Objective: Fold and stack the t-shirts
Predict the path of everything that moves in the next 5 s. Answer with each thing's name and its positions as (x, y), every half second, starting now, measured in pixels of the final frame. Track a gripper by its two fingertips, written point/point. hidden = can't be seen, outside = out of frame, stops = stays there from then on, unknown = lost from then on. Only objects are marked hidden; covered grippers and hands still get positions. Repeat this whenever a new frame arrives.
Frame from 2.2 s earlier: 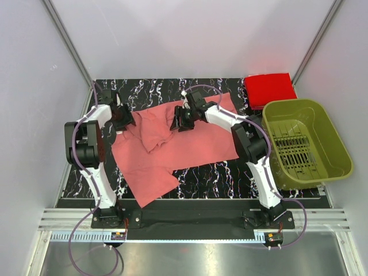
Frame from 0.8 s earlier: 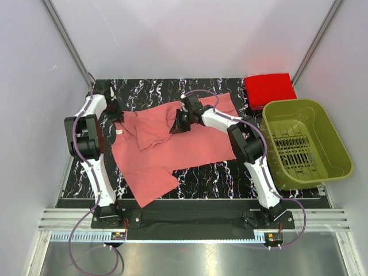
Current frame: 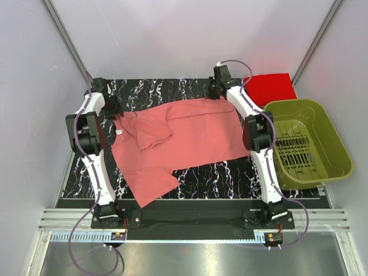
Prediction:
robot's left gripper: (116, 119)/(122, 116) (112, 117)/(116, 114) (112, 115)/(117, 112) (113, 113)/(122, 108) (119, 125)/(126, 120) (131, 140)/(137, 135) (136, 141)/(139, 139) (137, 135)/(137, 135) (135, 138)/(135, 138) (128, 139)/(137, 137) (133, 146)/(139, 143)
robot's right gripper: (203, 96)/(203, 96) (219, 99)/(219, 99) (226, 99)/(226, 99) (224, 99)/(224, 99) (202, 89)/(207, 91) (171, 115)/(177, 116) (171, 115)/(177, 116) (172, 116)/(177, 117) (173, 117)/(178, 117) (173, 118)/(179, 119) (165, 125)/(172, 125)

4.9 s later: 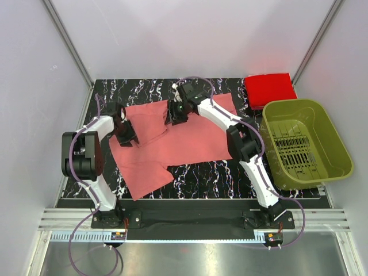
robot's left gripper: (132, 146)/(138, 143) (136, 144)/(136, 144) (130, 139)/(130, 139) (124, 147)/(132, 143) (120, 162)/(126, 154) (120, 184)/(125, 173) (112, 169)/(116, 158) (112, 153)/(117, 144) (104, 143)/(109, 135) (98, 145)/(103, 136) (110, 185)/(114, 175)
robot's right gripper: (165, 124)/(172, 124) (167, 129)/(167, 129) (165, 129)/(165, 129) (166, 131)/(172, 132) (177, 124)/(183, 125) (184, 133)/(189, 134) (190, 132)/(194, 132) (192, 131)/(194, 131) (197, 124)/(200, 124) (198, 123)/(201, 123) (198, 127)/(201, 127)

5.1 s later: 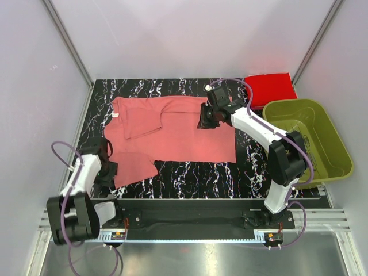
salmon pink t-shirt: (167, 135) (167, 135) (167, 135) (168, 133) (170, 131) (170, 130) (170, 130) (170, 130) (170, 130) (170, 129) (170, 121)
robot's left gripper: (111, 186)/(115, 176) (115, 191)/(116, 184) (117, 189)/(118, 185) (113, 170)/(113, 170) (110, 145)/(110, 145) (113, 138)/(113, 138) (115, 136)/(115, 136) (116, 136)/(116, 136) (117, 136)/(117, 136) (114, 134)/(114, 134) (107, 115)/(107, 115)
robot's right gripper: (198, 127)/(201, 127) (197, 126)/(200, 127) (197, 127)/(201, 127) (210, 144)/(218, 145) (216, 147)/(223, 145) (223, 166)/(225, 159) (227, 165)/(228, 158) (231, 161)/(232, 154) (230, 165)/(231, 157) (230, 158)/(230, 158) (230, 135)/(230, 135)

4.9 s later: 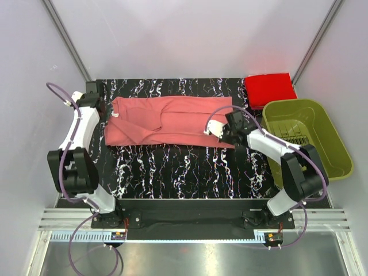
salmon pink t-shirt: (170, 122) (170, 119) (170, 118) (170, 118) (170, 117) (170, 116) (170, 116) (174, 120) (177, 124) (181, 128) (181, 128)
robot's left gripper: (107, 117)/(107, 117) (109, 109)/(109, 109) (112, 107)/(112, 107) (113, 107)/(113, 107) (114, 106)/(114, 106) (114, 102)/(114, 102) (111, 105)/(114, 101) (117, 120)/(121, 116) (115, 116)/(124, 110) (118, 117)/(126, 112) (131, 119)/(137, 113)
robot's right gripper: (231, 139)/(231, 139) (228, 123)/(228, 123) (229, 120)/(229, 120) (229, 120)/(229, 120) (228, 118)/(228, 118) (230, 117)/(230, 116) (227, 112)/(230, 108) (223, 127)/(223, 127) (227, 135)/(227, 135) (234, 157)/(234, 157) (198, 113)/(200, 112)

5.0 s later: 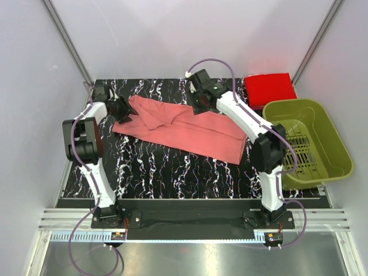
robot's left gripper: (132, 119)/(138, 114) (135, 111)/(140, 106) (136, 113)/(141, 109) (140, 109)/(142, 108) (148, 100)/(148, 100) (155, 97)/(155, 97) (151, 103)/(151, 103) stops
robot's right gripper: (194, 113)/(196, 112) (186, 119)/(188, 118) (186, 119)/(188, 119) (181, 114)/(183, 113) (176, 109)/(179, 108) (177, 108)/(179, 107) (167, 110)/(172, 108) (153, 126)/(156, 121) (153, 124)/(154, 122) (154, 125)/(155, 122) (151, 121)/(153, 118)

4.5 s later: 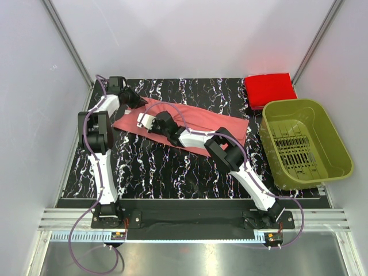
robot's left gripper: (147, 103)/(147, 102) (149, 104)/(149, 103) (149, 104)/(149, 103) (148, 103)/(148, 103) (146, 105)/(146, 105) (144, 109)/(144, 109) (142, 112)/(142, 111) (134, 112)/(141, 105) (129, 113)/(135, 109) (132, 115)/(138, 111) (134, 116)/(137, 114)
robot's right gripper: (154, 125)/(155, 122) (151, 120)/(152, 118) (153, 123)/(153, 120) (154, 122)/(154, 122) (156, 123)/(156, 123) (158, 122)/(158, 122) (161, 123)/(161, 123) (163, 127)/(163, 127) (162, 125)/(162, 125) (161, 122)/(161, 122) (162, 121)/(162, 121)

